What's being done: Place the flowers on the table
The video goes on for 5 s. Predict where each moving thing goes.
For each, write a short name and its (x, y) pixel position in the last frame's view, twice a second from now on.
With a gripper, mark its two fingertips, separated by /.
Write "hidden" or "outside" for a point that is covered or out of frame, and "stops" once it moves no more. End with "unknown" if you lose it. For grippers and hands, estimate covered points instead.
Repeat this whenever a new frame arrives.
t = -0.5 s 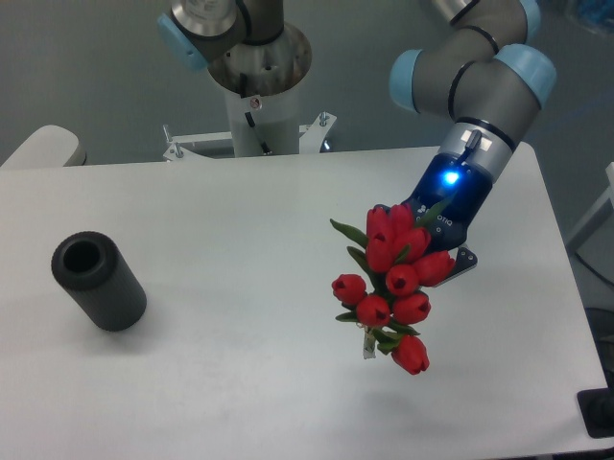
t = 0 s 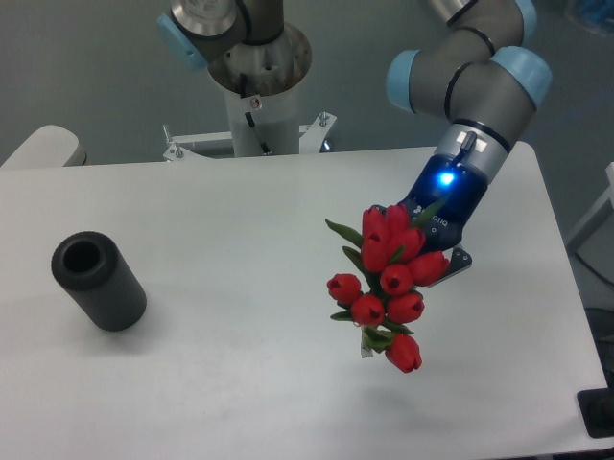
red tulip bouquet: (386, 284) (382, 280) (379, 276) (360, 277) (320, 285) (304, 277) (298, 275) (289, 287) (282, 277) stops
gripper: (389, 306)/(371, 295) (397, 301)/(379, 291) (392, 292)/(376, 284) (385, 283)/(370, 275) (347, 283)/(335, 276) (325, 271)/(316, 263) (311, 272)/(304, 263) (315, 289)/(296, 260) (352, 319)/(322, 284) (356, 362)/(308, 332) (355, 393)/(301, 361)

